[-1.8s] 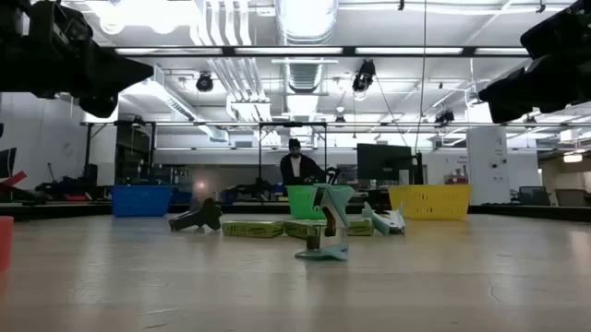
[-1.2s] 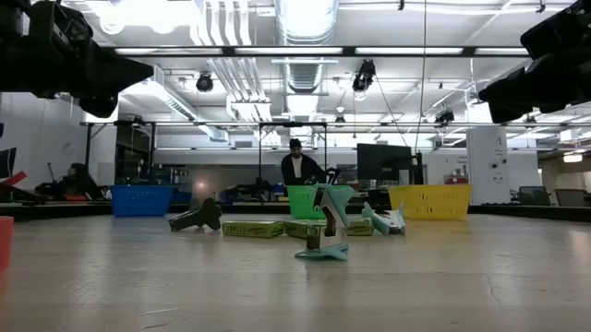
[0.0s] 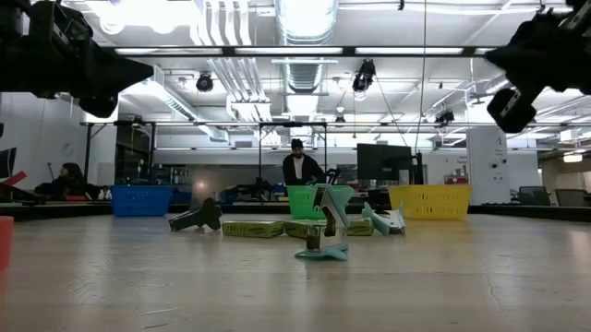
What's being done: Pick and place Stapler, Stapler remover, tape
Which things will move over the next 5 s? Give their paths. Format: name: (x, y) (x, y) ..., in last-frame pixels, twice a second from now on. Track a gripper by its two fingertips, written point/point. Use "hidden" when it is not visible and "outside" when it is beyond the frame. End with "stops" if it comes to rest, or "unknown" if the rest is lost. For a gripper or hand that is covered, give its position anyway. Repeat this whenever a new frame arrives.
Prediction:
robot's right gripper: (488, 55)/(488, 55) (533, 72)/(526, 96) outside/(587, 88) outside outside outside (583, 194)/(582, 194) (433, 153)/(435, 154) (413, 167)/(416, 168) (411, 199)/(414, 199) (411, 205)/(414, 205)

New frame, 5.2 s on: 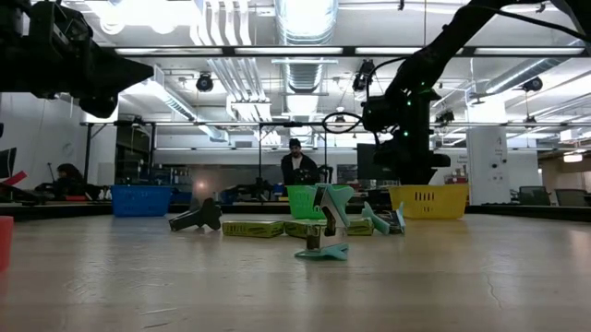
red tape roll: hidden hidden hidden hidden hidden hidden hidden hidden (467, 141) (424, 131) (428, 165)
robot's right gripper: (411, 205)/(415, 204) (414, 189)/(426, 189) (436, 142)/(444, 148) (574, 111)/(542, 135) outside outside outside outside (490, 155)/(488, 156) (417, 124)/(418, 125) (438, 165)/(440, 166)

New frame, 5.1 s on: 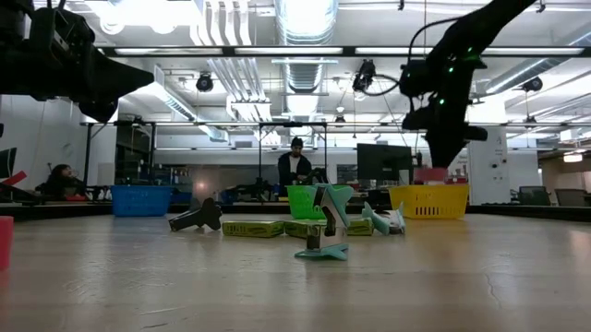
robot's right gripper: (437, 174)/(439, 174) (424, 190)/(427, 190) (429, 192)/(431, 191) (429, 190)/(437, 188) (402, 151)/(413, 153) (394, 131)/(403, 136) (395, 140)/(407, 148) (400, 186)/(411, 190) (395, 194)/(405, 199) (402, 209)/(410, 212) (396, 211)/(396, 211)

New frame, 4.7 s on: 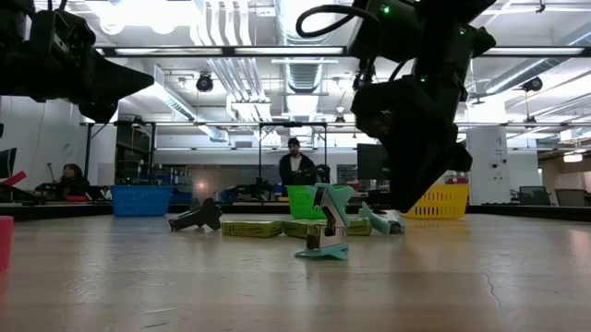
teal staple remover: (382, 220) (376, 213) (344, 182) (327, 174) hidden hidden hidden hidden hidden hidden hidden
robot's right gripper: (396, 209)/(401, 211) (390, 208)/(390, 208) (336, 166)/(336, 166) (338, 163)/(338, 163) (327, 180)/(327, 180) (327, 198)/(327, 198) (324, 174)/(330, 174) (335, 135)/(336, 140) (345, 127)/(335, 132) (355, 119)/(342, 123) (348, 182)/(334, 175)

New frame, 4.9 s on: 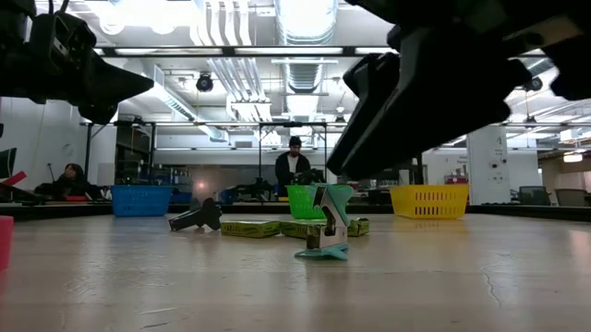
teal staple remover: (327, 223) (328, 220) (329, 216) (328, 205) (319, 165) (316, 149) (319, 173) hidden hidden hidden hidden
robot's right gripper: (350, 173)/(335, 169) (345, 193)/(334, 186) (337, 191)/(335, 189) (330, 162)/(330, 162) (320, 146)/(320, 146) (319, 129)/(319, 129) (327, 164)/(327, 164) (322, 175)/(322, 175) (319, 178)/(320, 177) (288, 160)/(290, 160) (243, 117)/(243, 119)

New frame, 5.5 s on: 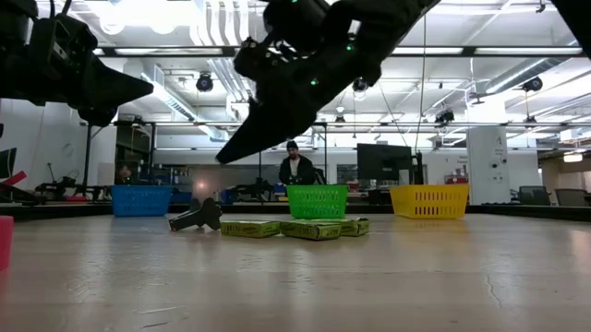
black staple remover: (197, 217) (197, 217) (197, 217) (200, 215) (221, 190) (267, 162) (312, 181) hidden hidden hidden hidden
robot's right gripper: (219, 160)/(221, 160) (201, 192)/(203, 190) (208, 199)/(209, 198) (208, 207)/(209, 206) (215, 169)/(215, 169) (280, 145)/(280, 145) (317, 171)/(317, 171) (325, 186)/(326, 186) (317, 179)/(322, 179) (305, 140)/(311, 143) (332, 107)/(333, 113)

